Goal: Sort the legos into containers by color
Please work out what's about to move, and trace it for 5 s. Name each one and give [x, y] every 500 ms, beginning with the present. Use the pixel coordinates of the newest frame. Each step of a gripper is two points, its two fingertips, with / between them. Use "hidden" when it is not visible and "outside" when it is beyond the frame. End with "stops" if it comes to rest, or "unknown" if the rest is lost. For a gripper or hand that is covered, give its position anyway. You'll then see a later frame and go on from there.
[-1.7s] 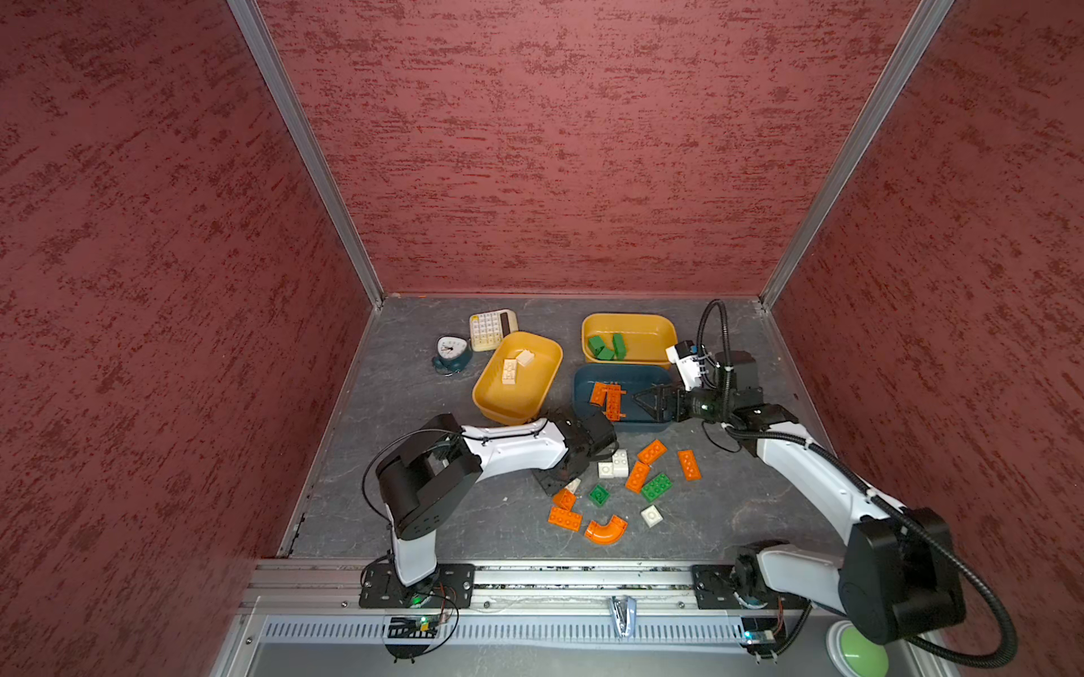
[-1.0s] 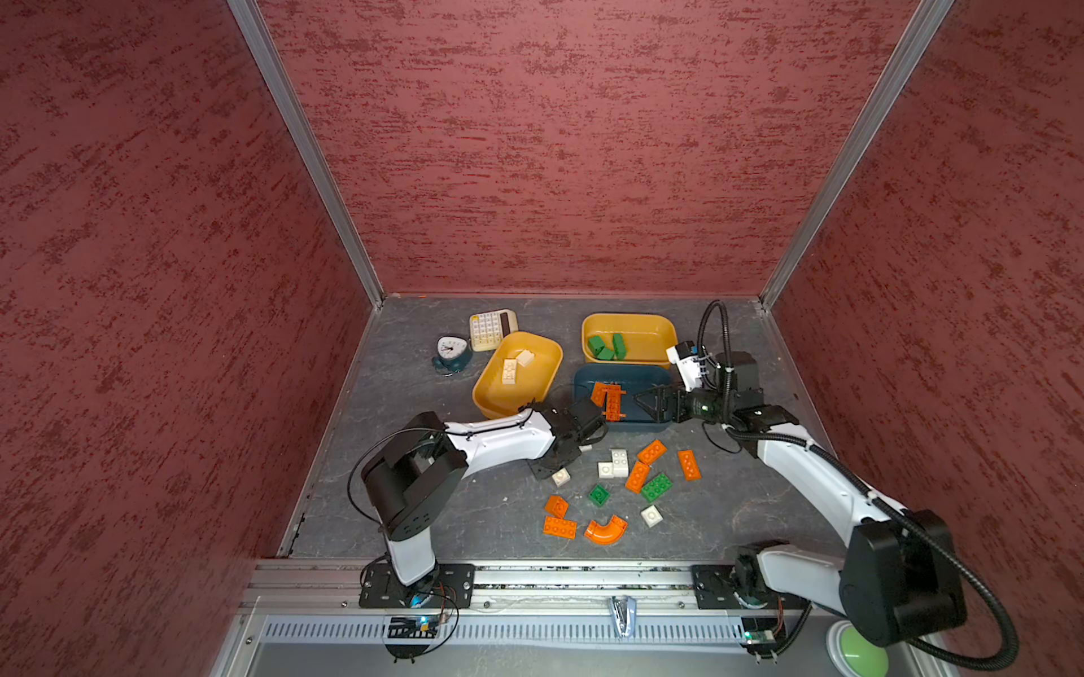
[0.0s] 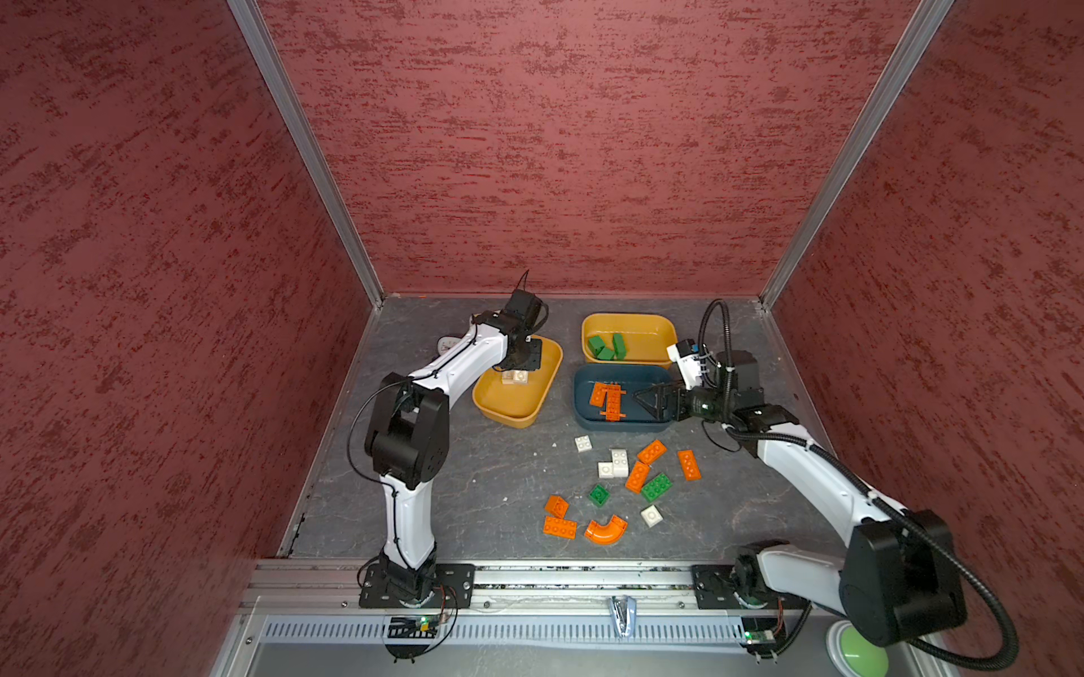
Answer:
robot's left gripper: [518, 361]/[531, 362] [514, 359]/[535, 361] [538, 388]/[564, 392] [547, 478]/[576, 480] [540, 514]/[566, 495] [550, 514]/[569, 491] [550, 508]/[565, 488] [557, 503]/[573, 487] [558, 505]/[573, 495] [548, 495]/[560, 488] [555, 407]/[569, 403]
robot's right gripper: [632, 395]/[656, 389] [633, 395]/[657, 390] [633, 395]/[657, 390] [632, 396]/[657, 390] [631, 395]/[654, 389] [630, 393]/[652, 387] [630, 405]/[652, 400] [633, 424]/[653, 420] [635, 438]/[655, 436] [635, 438]/[654, 436] [633, 420]/[653, 418]

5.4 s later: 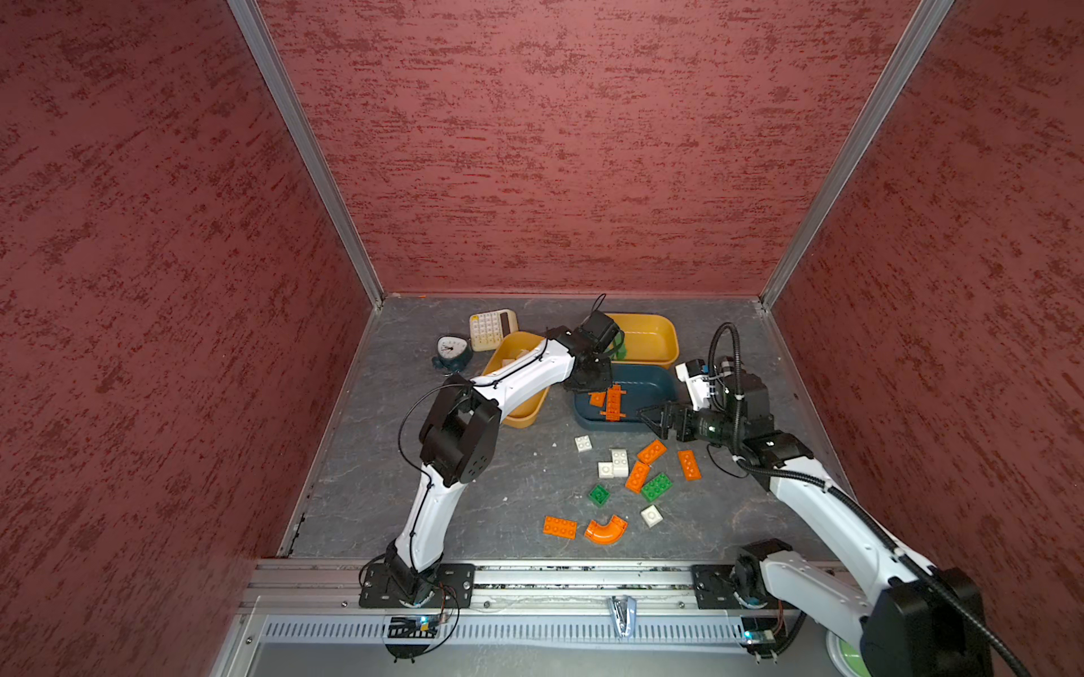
long orange lego brick: [561, 528] [561, 528] [561, 528] hidden hidden hidden [579, 443] hidden hidden [591, 408] hidden
robot's left gripper: [589, 386]/[602, 385] [578, 391]/[600, 391] [569, 451]/[595, 456] [559, 503]/[578, 526] [554, 515]/[562, 543] [560, 521]/[563, 536] [571, 445]/[577, 457] [607, 392]/[616, 399] [609, 401]/[617, 412] [600, 406]/[612, 424] [578, 436]/[599, 449]

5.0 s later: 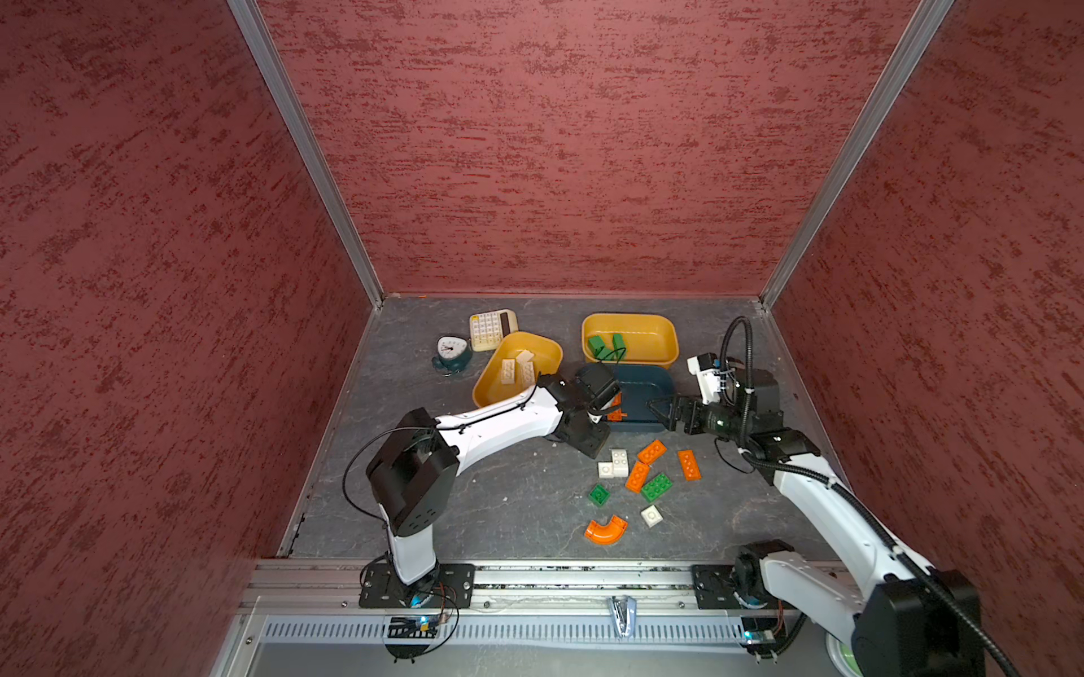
robot's left gripper: [578, 436]/[599, 448] [576, 453]/[601, 451] [574, 445]/[596, 441] [570, 446]/[588, 445] [567, 441]/[579, 440] [557, 419]/[570, 420] [528, 361]/[540, 362] [532, 356]/[549, 358] [550, 373]/[577, 379] [580, 450]/[608, 463] [590, 482]/[616, 496]

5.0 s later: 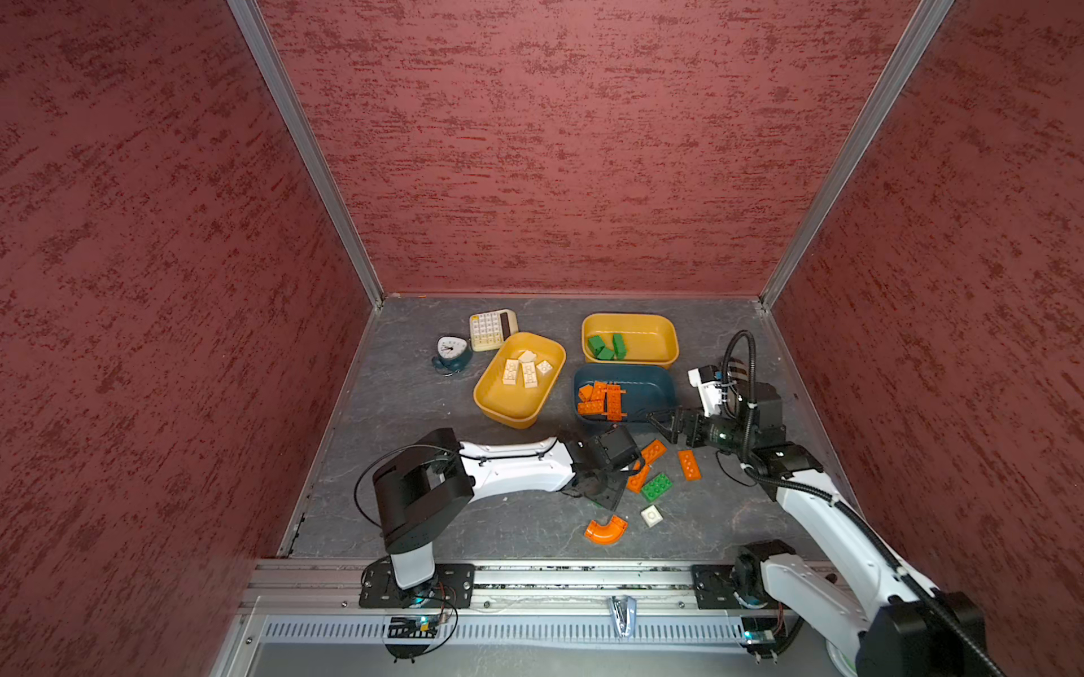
robot's left gripper: [590, 482]/[616, 496] [595, 494]/[607, 501] [599, 429]/[612, 435] [605, 339]/[617, 342] [608, 335]/[621, 338] [593, 347]/[621, 354] [553, 401]/[585, 406] [532, 418]/[563, 418] [522, 422]/[552, 421] stops
robot's right gripper: [647, 415]/[670, 414] [648, 422]/[672, 422] [648, 420]/[673, 421] [651, 398]/[677, 400] [653, 392]/[680, 395] [645, 396]/[670, 397] [616, 426]/[644, 425] [594, 467]/[620, 466] [588, 486]/[614, 484] [585, 474]/[610, 471] [585, 468]/[614, 462]

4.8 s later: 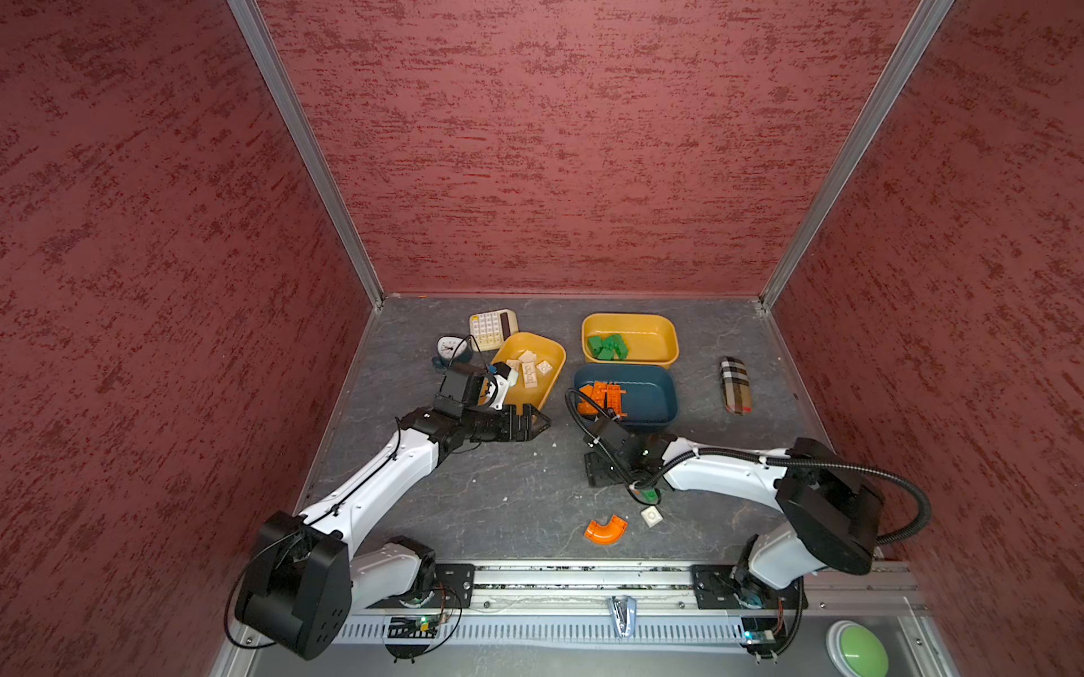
long white lego brick: hidden hidden hidden hidden hidden [623, 457] [623, 457] [623, 457] [623, 457] hidden [557, 423]
robot's left gripper: [518, 425]/[549, 423] [517, 428]/[548, 426] [515, 428]/[546, 427] [501, 431]/[532, 426] [477, 426]/[508, 415] [473, 424]/[502, 410] stops
robot's right gripper: [588, 470]/[615, 466] [580, 467]/[611, 456] [582, 472]/[602, 461] [586, 469]/[596, 464] [528, 405]/[539, 400] [528, 365]/[538, 360] [538, 377]/[562, 365] [599, 434]/[630, 426] [610, 450]/[633, 446] [616, 457]/[628, 454] [575, 440]/[586, 436]

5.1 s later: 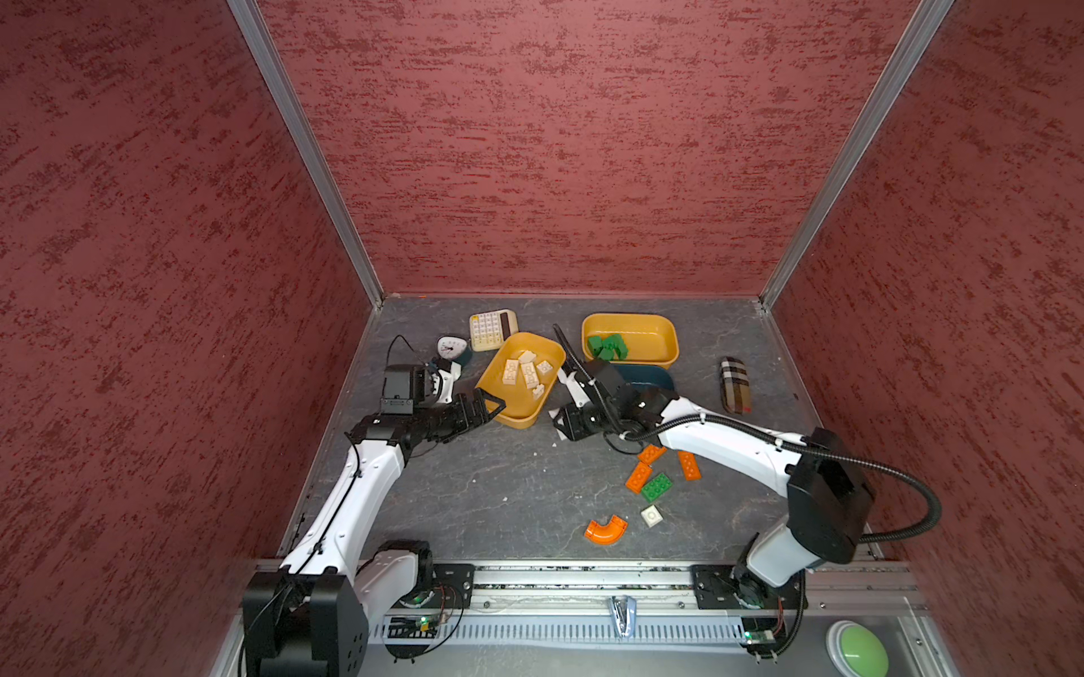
long white lego brick: [557, 423] hidden [510, 406] stops
robot's left gripper: [476, 419]/[504, 405] [470, 416]/[499, 401] [469, 415]/[498, 400] [476, 416]/[503, 400] [477, 416]/[505, 401] [477, 417]/[505, 401] [478, 418]/[505, 402] [480, 420]/[508, 404] [482, 419]/[510, 404] [504, 408]/[532, 396] [506, 405]/[534, 393]
robot's right gripper: [557, 423]/[568, 419] [507, 391]/[517, 388] [517, 387]/[539, 379] [576, 457]/[597, 435] [595, 528]/[599, 492] [598, 552]/[598, 516] [590, 542]/[591, 518] [594, 539]/[596, 521] [590, 496]/[593, 482] [614, 396]/[620, 384] [615, 408]/[625, 391]

